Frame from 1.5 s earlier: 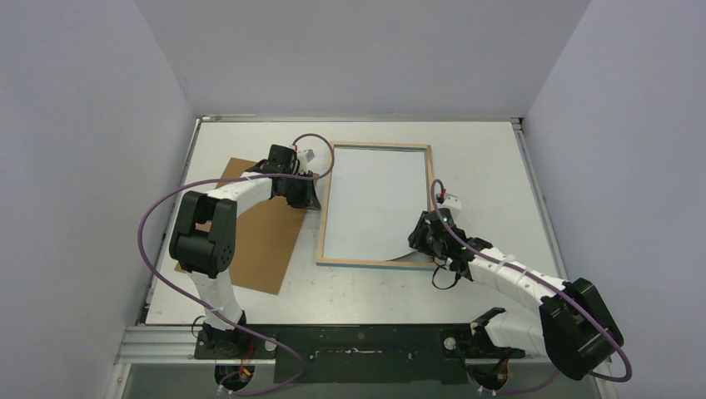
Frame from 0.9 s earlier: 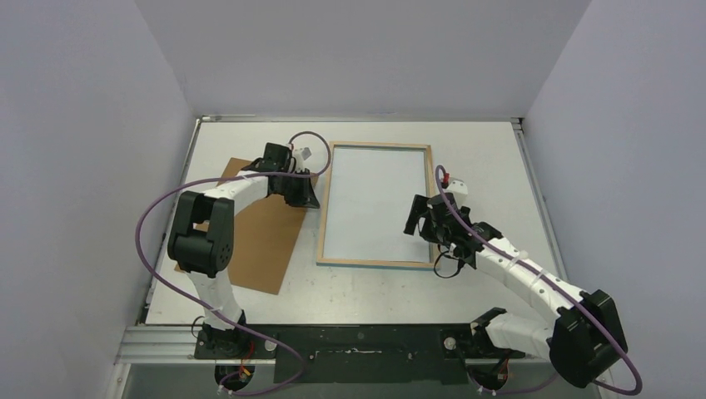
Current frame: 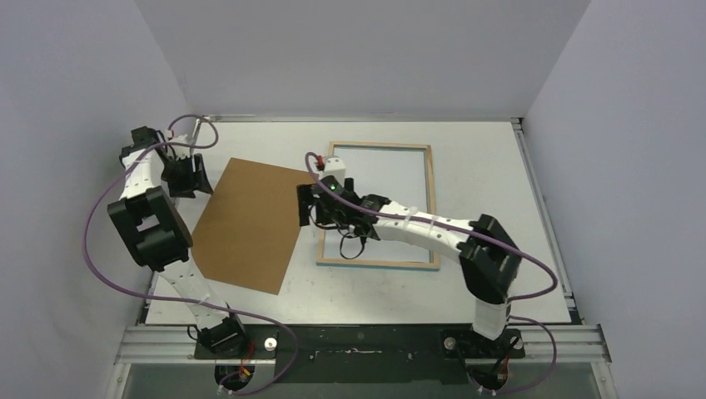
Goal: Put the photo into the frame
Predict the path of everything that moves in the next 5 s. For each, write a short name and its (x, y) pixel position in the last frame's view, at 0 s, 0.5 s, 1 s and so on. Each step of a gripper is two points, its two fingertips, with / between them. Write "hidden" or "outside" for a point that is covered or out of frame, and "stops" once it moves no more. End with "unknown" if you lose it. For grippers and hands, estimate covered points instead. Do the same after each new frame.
brown backing board: (253, 222) (253, 222) (253, 222) (253, 222) (253, 220) (253, 220) (254, 221) (256, 222) (257, 220) (259, 217) (269, 215)
robot's left gripper: (197, 195)/(213, 191) (196, 207)/(210, 204) (195, 211)/(207, 209) (192, 212)/(204, 212) (200, 214)/(210, 214) (186, 208)/(196, 208) (193, 212)/(201, 213) (199, 215)/(205, 216) (200, 214)/(204, 215) (206, 212)/(210, 213) (218, 209)/(221, 209)
robot's right gripper: (302, 212)/(334, 207) (278, 228)/(308, 226) (275, 229)/(305, 229) (272, 230)/(301, 230) (273, 224)/(302, 226) (275, 222)/(303, 224) (276, 220)/(304, 224) (281, 219)/(309, 225) (277, 212)/(304, 221) (279, 204)/(305, 214) (288, 202)/(314, 213)

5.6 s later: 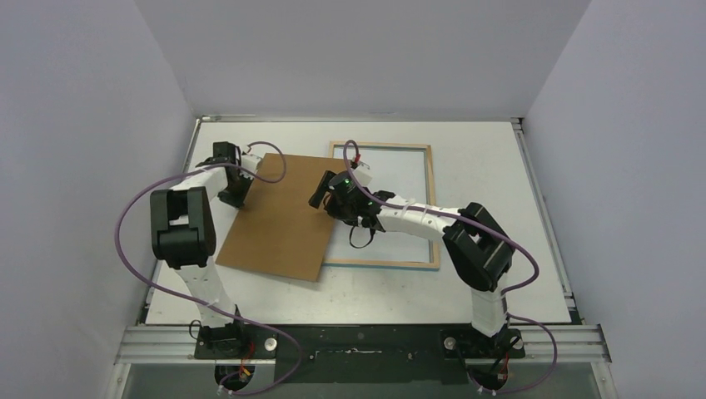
brown backing board: (287, 214) (299, 215) (300, 215) (302, 216) (302, 216) (302, 216) (302, 216) (302, 216) (300, 213) (304, 197) (313, 176)
robot's left gripper: (239, 206)/(241, 207) (249, 207)/(251, 208) (251, 207)/(253, 208) (252, 207)/(253, 208) (252, 207)/(253, 208) (252, 207)/(253, 208) (252, 207)/(253, 208) (252, 207)/(253, 208) (250, 208)/(251, 209) (255, 212)/(256, 213) (236, 173)/(248, 175)
robot's right gripper: (310, 201)/(336, 214) (323, 203)/(349, 216) (327, 205)/(353, 215) (336, 207)/(362, 217) (329, 204)/(354, 215) (330, 205)/(355, 216) (330, 210)/(356, 221) (327, 207)/(350, 218) (335, 208)/(345, 215) (322, 198)/(328, 201) (323, 175)/(325, 176)

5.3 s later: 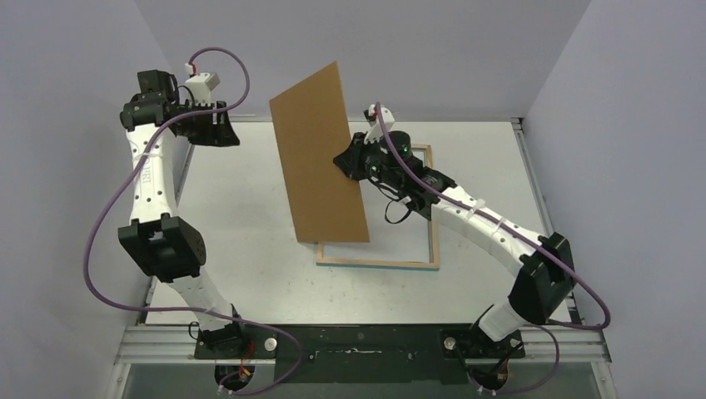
brown backing board: (319, 161) (335, 152) (349, 180) (330, 200) (318, 210) (321, 201) (321, 202) (316, 192) (280, 118) (274, 97) (275, 102)
robot's left gripper: (222, 140)/(238, 141) (202, 109)/(228, 104) (202, 111)/(222, 104) (257, 126)/(276, 134) (278, 147)/(292, 152) (296, 164)/(304, 165) (293, 158)/(294, 158) (286, 147)/(286, 147) (237, 96)/(237, 96) (218, 66)/(218, 67) (218, 70)/(219, 70)
robot's right gripper: (335, 159)/(337, 159) (339, 178)/(341, 174) (352, 209)/(353, 207) (334, 226)/(333, 224) (323, 240)/(322, 239) (330, 227)/(329, 226) (343, 218)/(341, 209) (348, 221)/(345, 205) (357, 213)/(359, 195) (340, 143)/(372, 121) (355, 155)/(365, 149)

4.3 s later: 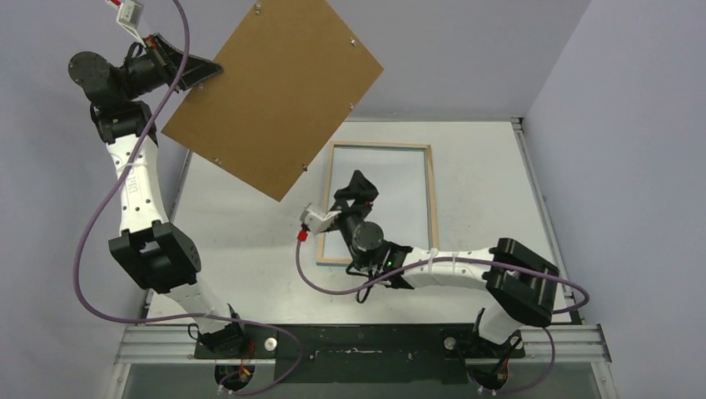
brown backing board: (274, 95) (275, 100) (276, 105) (280, 109) (286, 116) (301, 127) (351, 138) (381, 158) (393, 185) (389, 192) (386, 194)
robot's left gripper: (220, 65)/(220, 65) (218, 68)/(218, 69) (220, 75)/(220, 75) (221, 78)/(221, 78) (226, 93)/(226, 93) (242, 111)/(242, 111) (251, 132)/(262, 127) (277, 166)/(290, 164) (307, 188)/(317, 188) (314, 194)/(320, 194) (318, 198)/(322, 198)
robot's right gripper: (341, 192)/(356, 170) (366, 130)/(389, 118) (340, 162)/(345, 156) (331, 153)/(338, 149) (334, 145)/(335, 144) (350, 137)/(350, 137) (388, 128)/(388, 129) (426, 143)/(426, 144) (426, 165)/(427, 166) (421, 176)/(422, 177) (420, 175)/(420, 176)

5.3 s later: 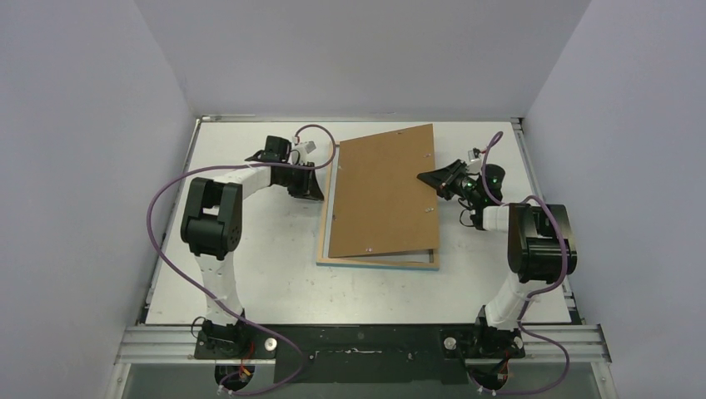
robot's right gripper: (419, 176)/(419, 177) (416, 176)/(416, 178) (414, 181)/(414, 182) (414, 177)/(414, 178) (414, 176)/(414, 177) (414, 178)/(414, 179) (414, 182)/(414, 184) (413, 183)/(413, 185) (407, 184)/(410, 188) (397, 186)/(420, 194) (406, 194)/(433, 198)

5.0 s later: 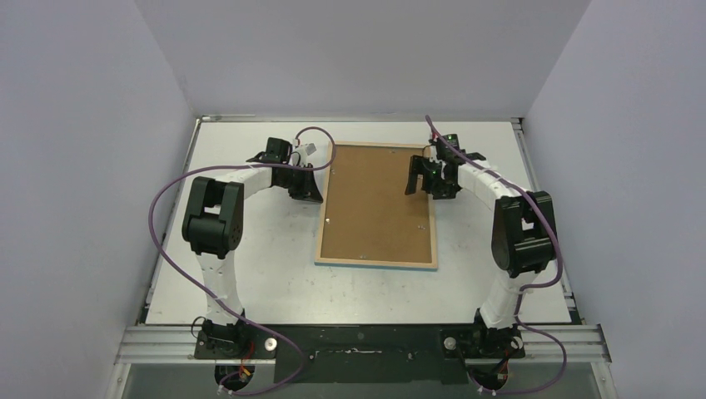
robot's right gripper: (407, 193)/(433, 197) (411, 177)/(438, 182) (380, 172)/(394, 174) (336, 208)/(347, 208) (324, 217)/(336, 217) (320, 216)/(331, 216) (318, 218)/(329, 217) (318, 219)/(328, 218) (320, 212)/(330, 211) (318, 215)/(328, 214) (316, 218)/(325, 217)

